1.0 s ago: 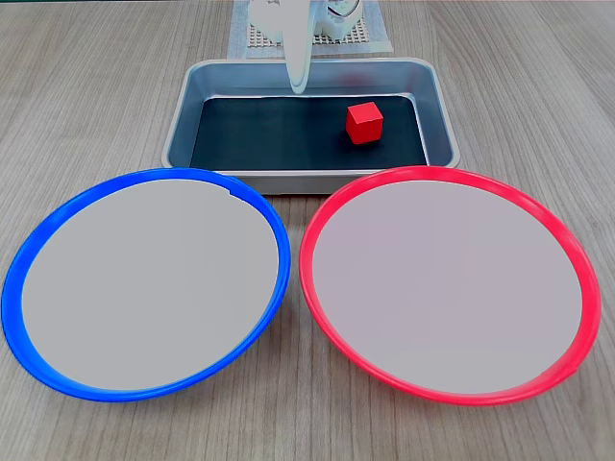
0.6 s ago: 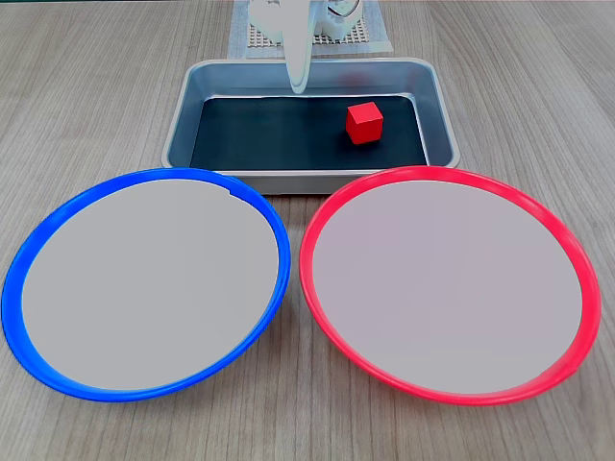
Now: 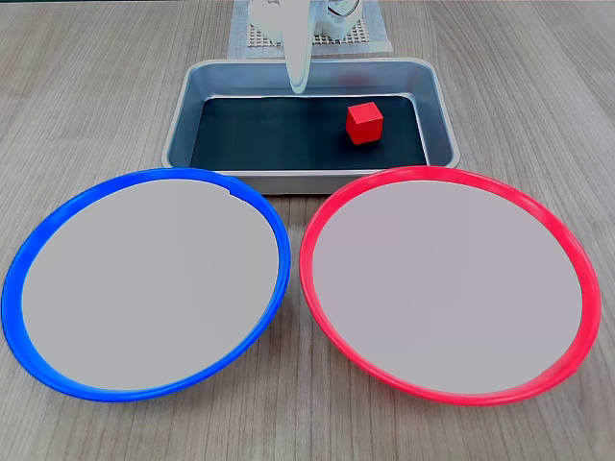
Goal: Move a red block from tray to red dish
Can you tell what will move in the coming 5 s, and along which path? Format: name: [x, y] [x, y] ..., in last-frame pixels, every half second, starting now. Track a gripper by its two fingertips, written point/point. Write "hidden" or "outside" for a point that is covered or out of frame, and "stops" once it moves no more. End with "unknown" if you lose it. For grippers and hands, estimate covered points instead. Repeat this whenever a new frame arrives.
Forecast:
red block: [364, 123] [364, 123] [364, 123] [364, 123] [364, 123] [355, 126] [352, 122] [388, 99] [416, 143] [425, 235] [433, 327]
white robot gripper: [299, 92]/[298, 85] [286, 87]/[286, 79] outside [332, 116]/[386, 109] [331, 122]/[384, 114] [329, 126]/[372, 119] [331, 120]/[368, 113] [362, 100]/[415, 96] outside outside outside

